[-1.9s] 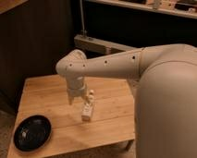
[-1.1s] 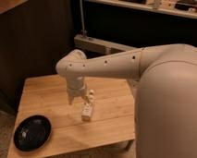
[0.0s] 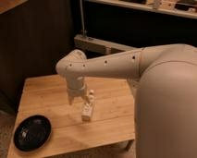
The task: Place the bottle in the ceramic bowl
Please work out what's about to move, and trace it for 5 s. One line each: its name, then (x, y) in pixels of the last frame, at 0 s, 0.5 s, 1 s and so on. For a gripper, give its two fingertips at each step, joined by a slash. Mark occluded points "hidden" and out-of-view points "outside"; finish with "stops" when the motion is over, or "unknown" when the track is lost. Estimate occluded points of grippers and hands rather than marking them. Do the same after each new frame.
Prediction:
robot's right gripper: (69, 103)/(88, 101) (69, 103)/(88, 101) (68, 103)/(88, 101) (72, 99)/(90, 98) (71, 99)/(90, 99) (71, 99)/(89, 99) (71, 99)/(89, 99) (73, 98)/(91, 97) (73, 96)/(91, 96) (75, 96)/(92, 96) (75, 99)/(92, 98)

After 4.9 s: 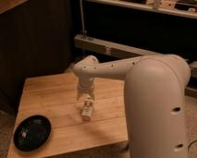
plastic bottle with white label and cap: (88, 106) (88, 106) (88, 107) (82, 106) (65, 110) (46, 120) (33, 126) (30, 125) (30, 125) (29, 131) (29, 131)
robot's right gripper: (75, 98)/(92, 97) (77, 101)/(93, 101) (79, 103)/(95, 103) (79, 104)/(85, 104) (62, 108)/(64, 108) (45, 116)/(46, 116) (25, 128)/(32, 123) (15, 131)/(34, 116) stops

